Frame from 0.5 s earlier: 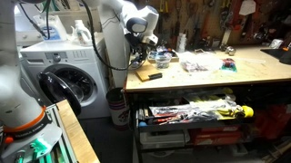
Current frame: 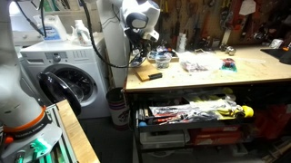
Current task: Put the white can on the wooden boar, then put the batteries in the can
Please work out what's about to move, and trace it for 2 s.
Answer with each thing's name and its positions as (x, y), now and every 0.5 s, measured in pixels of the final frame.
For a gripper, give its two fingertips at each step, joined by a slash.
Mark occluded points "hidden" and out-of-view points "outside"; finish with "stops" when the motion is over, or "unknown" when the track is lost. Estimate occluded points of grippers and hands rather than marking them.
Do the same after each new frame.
gripper: (140, 59)/(134, 51) (143, 53)/(135, 44) (146, 47)/(137, 39) (136, 48)/(129, 38) (136, 48)/(128, 38)

